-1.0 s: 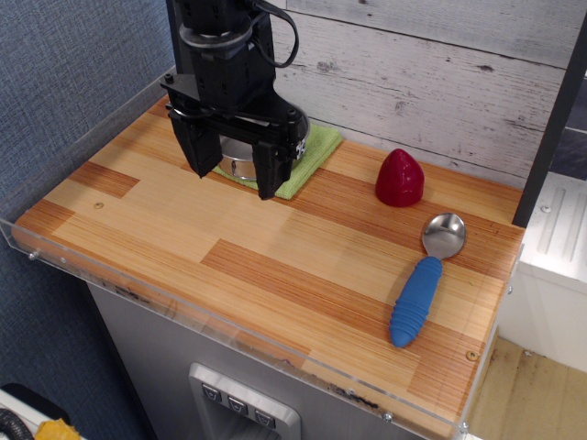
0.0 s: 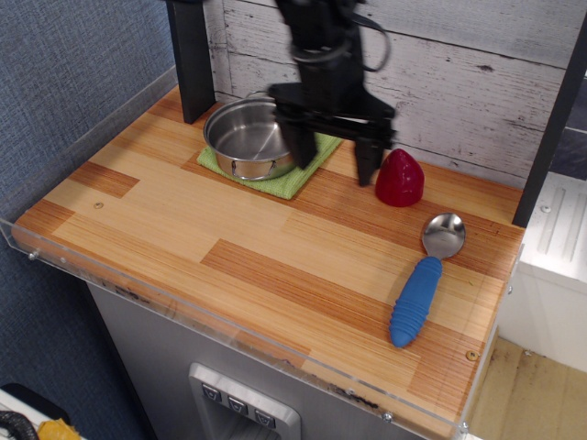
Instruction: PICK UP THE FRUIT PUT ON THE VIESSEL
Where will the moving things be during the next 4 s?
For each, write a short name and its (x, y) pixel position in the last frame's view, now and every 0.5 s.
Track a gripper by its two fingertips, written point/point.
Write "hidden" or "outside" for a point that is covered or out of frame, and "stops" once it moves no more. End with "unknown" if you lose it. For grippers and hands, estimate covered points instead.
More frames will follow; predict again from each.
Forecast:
red toy fruit: (400, 180) (399, 180) (399, 181) (373, 140) (334, 70) (280, 86) (250, 124) (255, 143) (256, 147)
black robot gripper: (304, 167)/(365, 184) (342, 167)/(394, 181) (380, 167)/(424, 179) (351, 127)/(396, 135) (308, 59)/(354, 61) (256, 75)/(299, 81) (228, 113)/(269, 120) (227, 139)/(279, 145) (204, 87)/(262, 95)

